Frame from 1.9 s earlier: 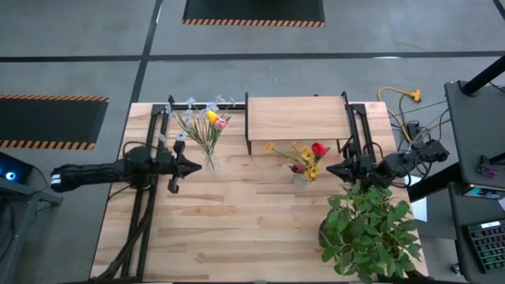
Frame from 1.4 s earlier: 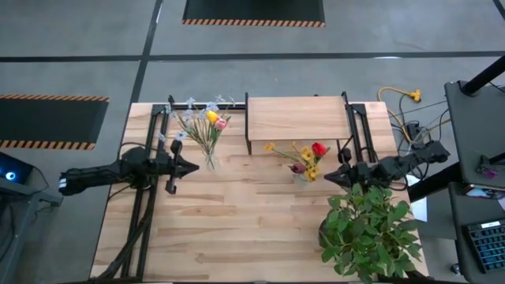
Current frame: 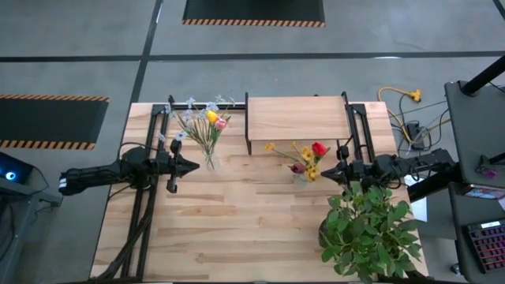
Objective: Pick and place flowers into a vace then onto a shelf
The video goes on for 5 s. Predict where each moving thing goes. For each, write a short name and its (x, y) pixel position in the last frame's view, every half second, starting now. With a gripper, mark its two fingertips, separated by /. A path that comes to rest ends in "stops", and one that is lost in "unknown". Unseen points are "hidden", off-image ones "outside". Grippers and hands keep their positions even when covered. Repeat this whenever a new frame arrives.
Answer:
glass vase with yellow flowers and red tulips: (304, 163) (304, 163) (304, 163) (304, 163) (304, 163) (304, 163) (304, 163) (304, 163) (305, 159) (306, 156) (319, 124)
robot's right gripper: (321, 174)/(321, 174) (321, 174)/(321, 174) (321, 174)/(321, 174) (317, 179)/(317, 172) (310, 179)/(312, 162) (306, 177)/(309, 162) (302, 176)/(306, 161) (302, 174)/(305, 163) (303, 171)/(304, 166) (297, 162)/(298, 157) (314, 126)/(318, 121)

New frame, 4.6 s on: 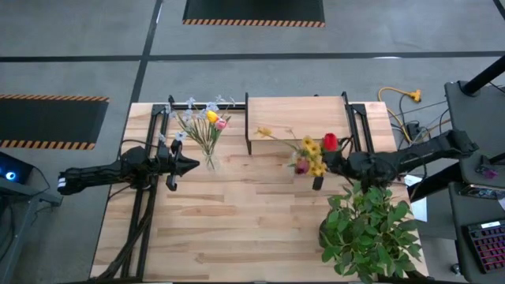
glass vase with yellow flowers and red tulips: (307, 155) (322, 116) (332, 91) stops
robot's left gripper: (201, 165)/(201, 165) (201, 165)/(201, 165) (200, 165)/(200, 165) (201, 165)/(201, 165) (201, 165)/(201, 165) (201, 165)/(201, 165) (201, 165)/(201, 165) (201, 165)/(201, 165) (201, 165)/(201, 165) (199, 152)/(201, 162) (195, 151)/(198, 161)
robot's right gripper: (297, 158)/(299, 152) (320, 119)/(323, 115) (327, 105)/(331, 102) (326, 102)/(331, 100) (325, 103)/(332, 99) (326, 110)/(337, 102) (321, 149)/(321, 136) (317, 167)/(317, 156) (318, 173)/(317, 162) stops

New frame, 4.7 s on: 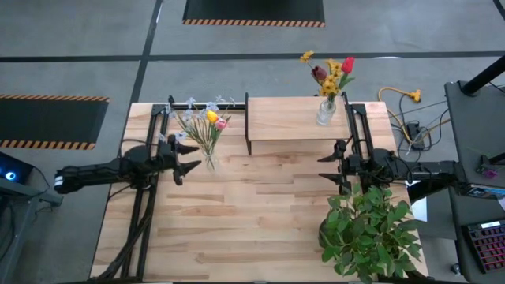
glass vase with pale blue flowers and tulips: (204, 131) (204, 131) (204, 131) (204, 131) (204, 131) (205, 131) (206, 131) (203, 128) (200, 113) (222, 95) (247, 85)
robot's left gripper: (200, 151)/(202, 162) (196, 154)/(199, 163) (199, 159)/(202, 167) (203, 161)/(207, 169) (204, 154)/(210, 163) (210, 149)/(217, 160) (212, 149)/(218, 158) (213, 149)/(218, 155) (216, 134)/(221, 141) (235, 120)/(241, 127) (261, 105)/(267, 111)

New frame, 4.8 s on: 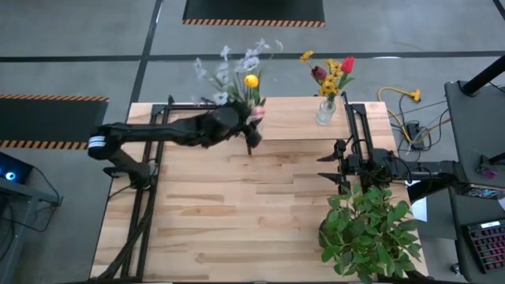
glass vase with pale blue flowers and tulips: (244, 86) (253, 83) (259, 81) stops
robot's left gripper: (253, 111)/(259, 118) (266, 103)/(272, 109) (264, 102)/(270, 108) (262, 104)/(269, 110) (260, 102)/(270, 111) (253, 103)/(263, 115) (238, 149)/(239, 159) (209, 166)/(209, 166) (206, 173)/(206, 173) (201, 174)/(201, 174) (200, 175)/(200, 175)

